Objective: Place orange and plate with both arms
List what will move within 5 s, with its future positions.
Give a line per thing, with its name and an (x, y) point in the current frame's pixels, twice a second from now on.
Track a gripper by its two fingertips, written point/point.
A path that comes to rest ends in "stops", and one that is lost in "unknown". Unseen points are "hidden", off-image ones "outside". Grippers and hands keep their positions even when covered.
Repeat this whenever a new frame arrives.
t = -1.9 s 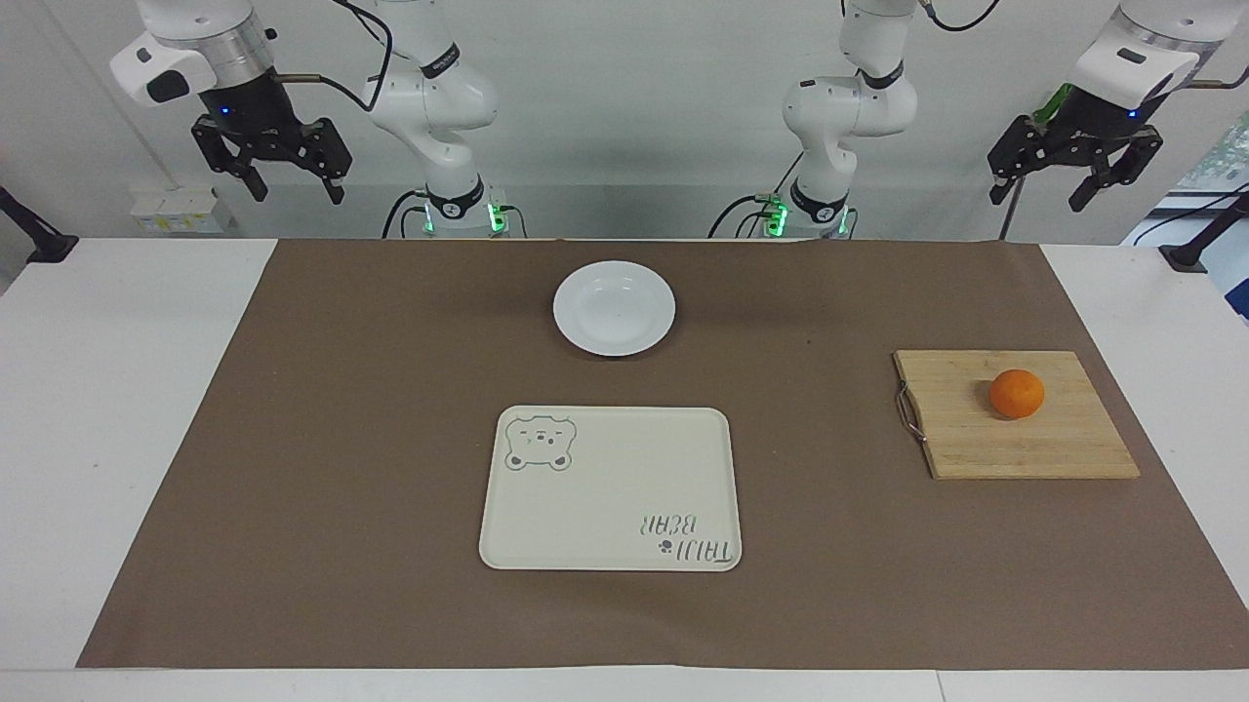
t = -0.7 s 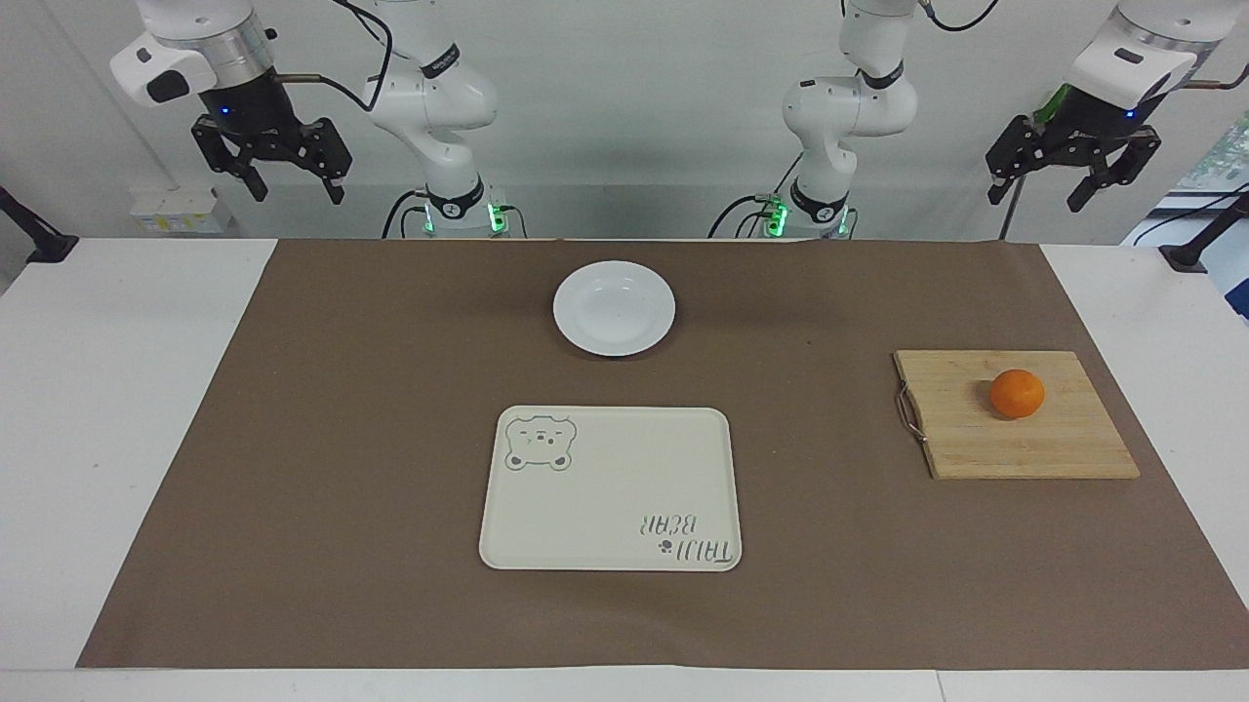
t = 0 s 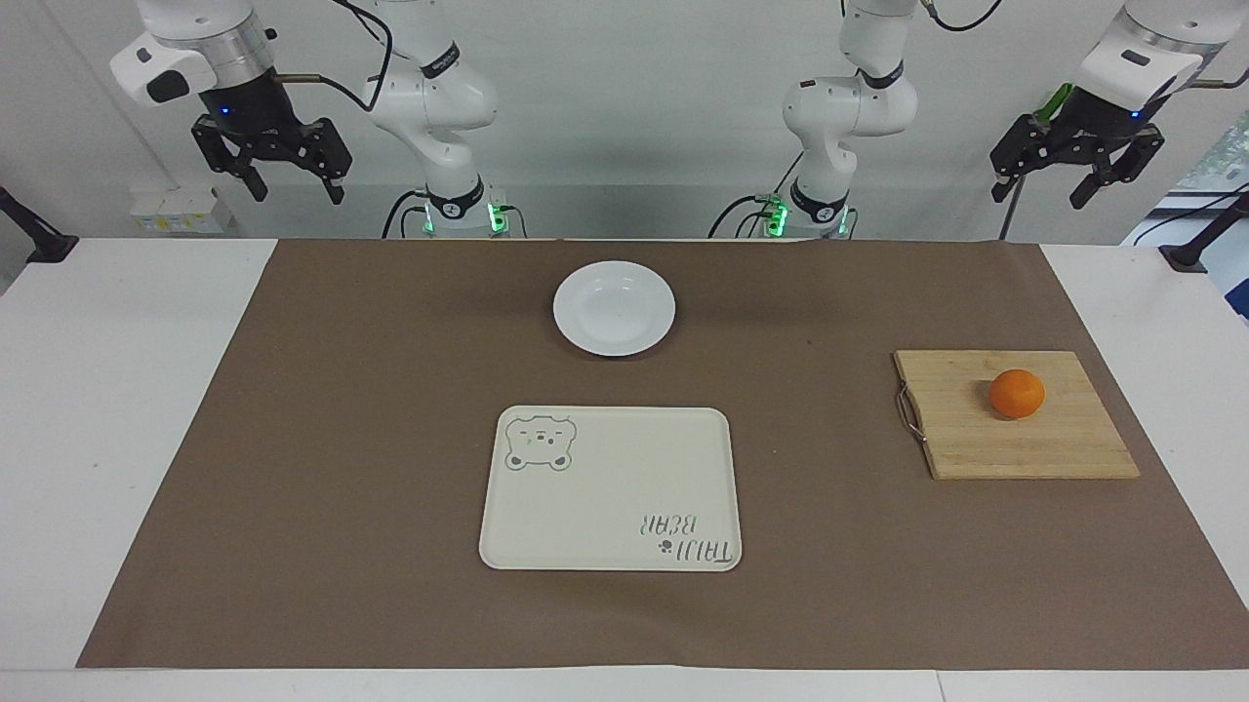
robot's left gripper: (1008, 196)/(1081, 200) (1032, 198)/(1104, 202) (1050, 215)/(1124, 222) (1084, 270)/(1157, 278) (1061, 326)/(1128, 335) (1021, 371)/(1081, 379) (1003, 398)/(1061, 406) (989, 400)/(1045, 407) (1005, 401)/(1050, 406) (1016, 404)/(1064, 409) (1004, 417)/(1056, 425)

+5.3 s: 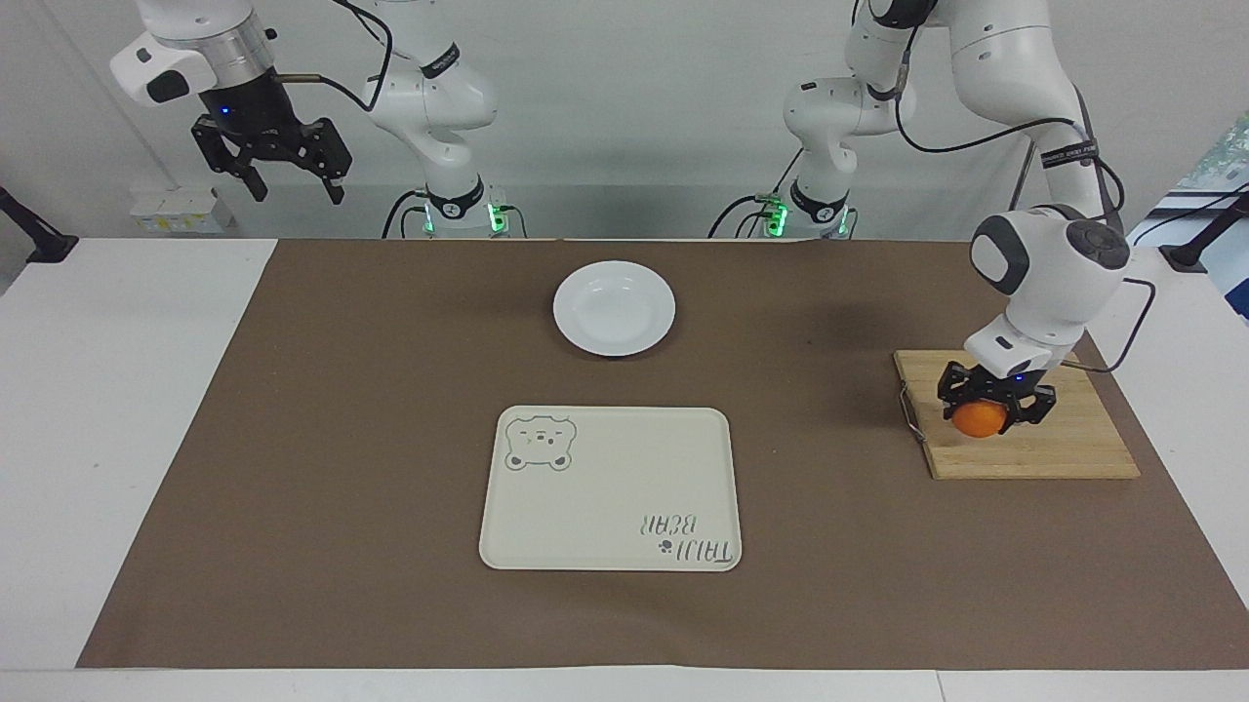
orange: (980, 413) (881, 400) (749, 362) (666, 328) (618, 307) stops
robot's left gripper: (952, 419)/(1001, 431) (833, 407)/(879, 418) (721, 371)/(764, 379) (621, 310)/(662, 318) (593, 310)/(631, 316) (589, 313)/(636, 320) (629, 323)/(683, 330) (758, 317)/(820, 329) (910, 280)/(980, 292) (972, 234)/(1050, 246) (978, 229)/(1056, 241)
robot's right gripper: (265, 194)/(336, 197) (265, 194)/(336, 197) (264, 194)/(335, 197) (286, 204)/(354, 204) (323, 246)/(386, 241) (382, 295)/(438, 285) (434, 327)/(480, 314) (492, 333)/(529, 318) (526, 332)/(557, 313) (540, 325)/(568, 301) (554, 319)/(578, 298)

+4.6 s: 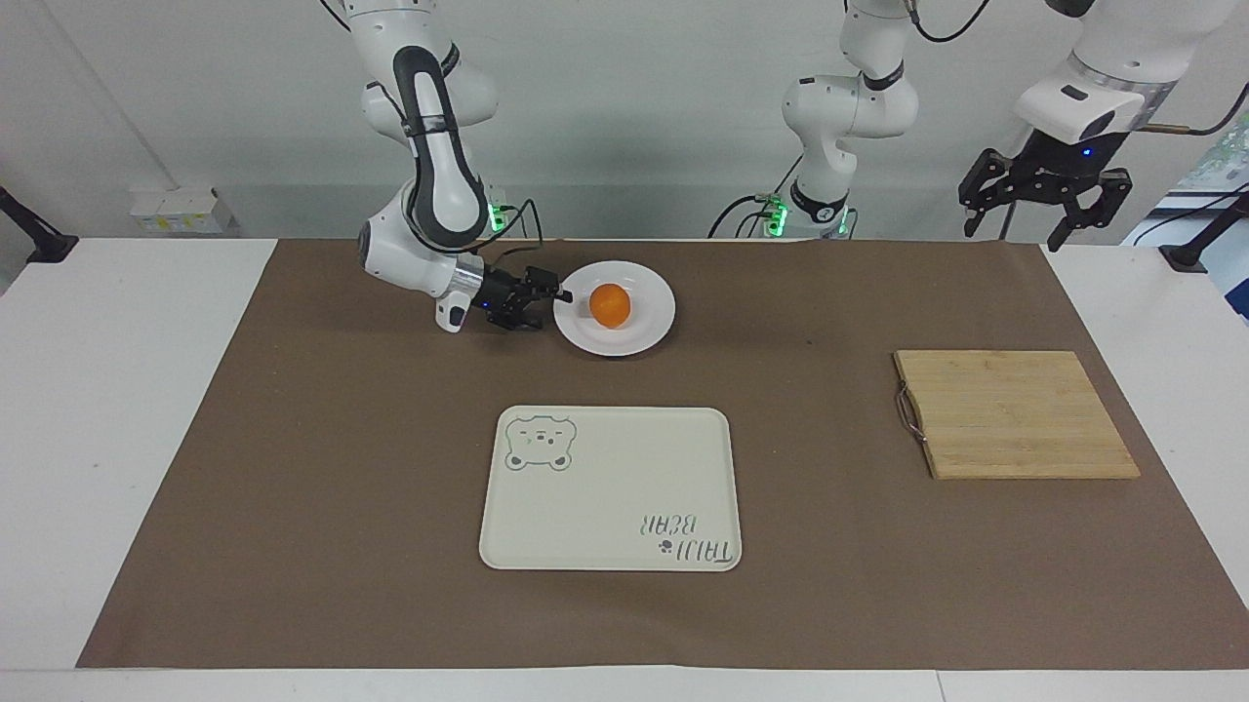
orange: (611, 304) (611, 304) (619, 301) (626, 304) (633, 303) (644, 299) (632, 300) (616, 313) (602, 336) (586, 367) (591, 417)
white plate: (615, 308) (615, 308) (621, 306) (624, 309) (631, 308) (642, 306) (634, 306) (621, 319) (609, 340) (592, 372) (597, 423)
robot's right gripper: (545, 323)/(572, 299) (557, 319)/(578, 301) (571, 311)/(573, 310) (573, 312)/(574, 311) (578, 311)/(580, 310) (588, 308)/(589, 307) (575, 309)/(577, 308) (558, 320)/(559, 319) (548, 340)/(549, 339) (524, 370)/(525, 369) (527, 434)/(529, 434)

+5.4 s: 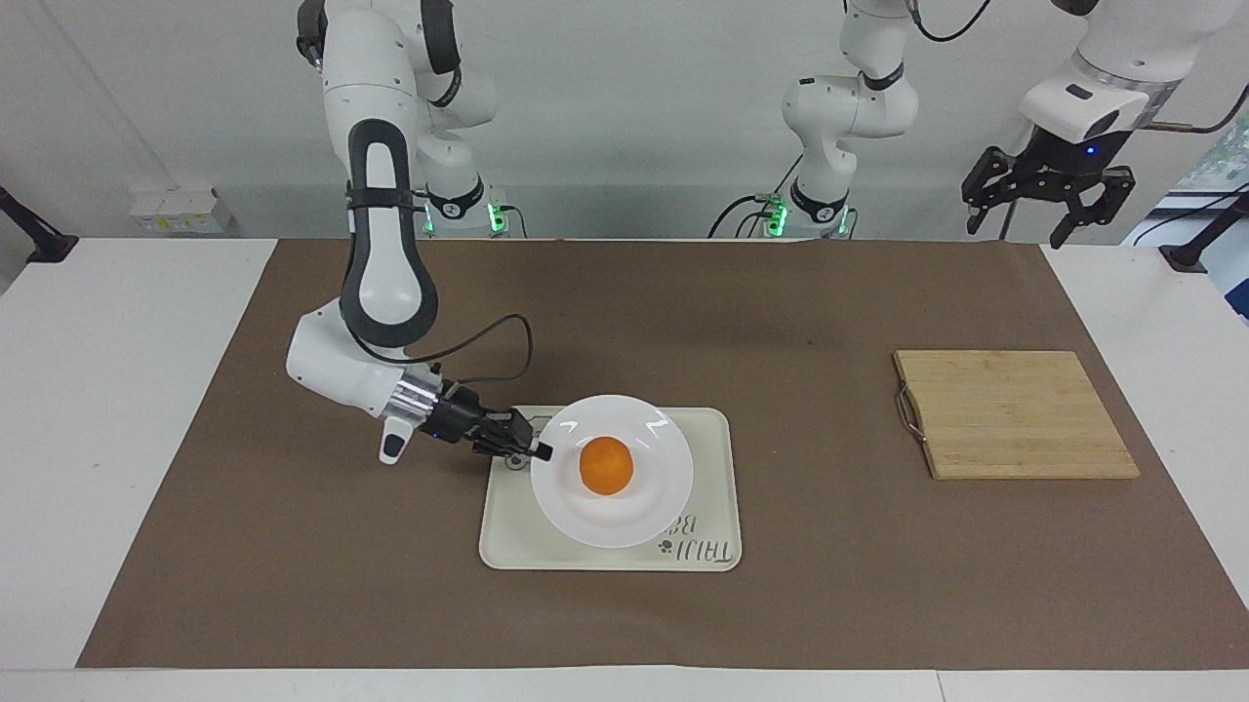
orange: (605, 464) (623, 482) (631, 482) (631, 478) (621, 470) stops
robot's right gripper: (552, 462)/(553, 461) (561, 472)/(562, 471) (570, 470)/(571, 469) (566, 469)/(570, 467) (535, 477)/(566, 462) (470, 467)/(519, 454) (396, 420)/(455, 410) (355, 353)/(418, 347) (314, 275)/(382, 272) (280, 200)/(352, 203) (256, 187)/(327, 191)

